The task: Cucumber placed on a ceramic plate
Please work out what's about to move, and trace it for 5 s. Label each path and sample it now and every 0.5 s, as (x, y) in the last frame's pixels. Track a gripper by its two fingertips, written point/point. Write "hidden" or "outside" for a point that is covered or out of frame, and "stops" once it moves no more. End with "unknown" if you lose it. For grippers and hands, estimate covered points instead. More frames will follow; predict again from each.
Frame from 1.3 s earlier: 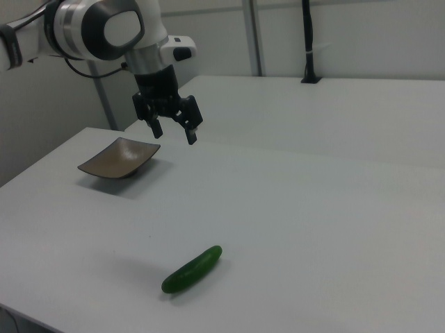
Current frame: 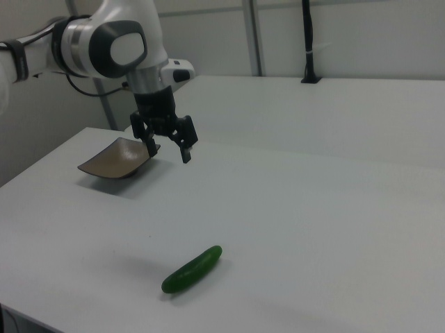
green cucumber: (193, 271) (193, 271) (193, 271) (193, 271) (193, 271) (193, 271) (193, 260) (193, 245) (190, 223) (178, 182) (165, 150)
gripper: (187, 161)/(156, 156) (191, 185)/(161, 178) (196, 219)/(167, 210) (202, 244)/(174, 235) (210, 262)/(182, 252) (214, 272)/(187, 261) (209, 273)/(194, 267) (208, 265)/(195, 260) (208, 227)/(195, 222) (198, 173)/(184, 169) (177, 145)/(164, 142)

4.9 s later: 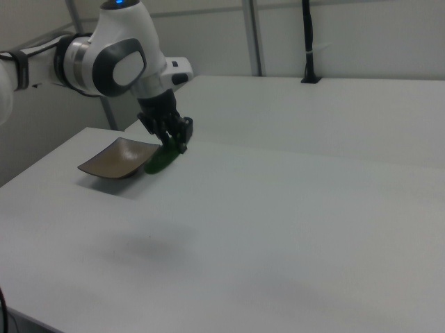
green cucumber: (169, 151) (153, 145) (136, 138) (120, 132) (119, 145) (121, 154) (124, 158) stops
gripper: (184, 153)/(171, 149) (157, 132)/(144, 129) (134, 128)/(123, 124) (129, 131)/(118, 127) (127, 146)/(116, 142) (130, 152)/(112, 147) (133, 131)/(109, 124) (140, 110)/(115, 102) (141, 121)/(117, 111) (138, 134)/(116, 122) (148, 137)/(121, 130)

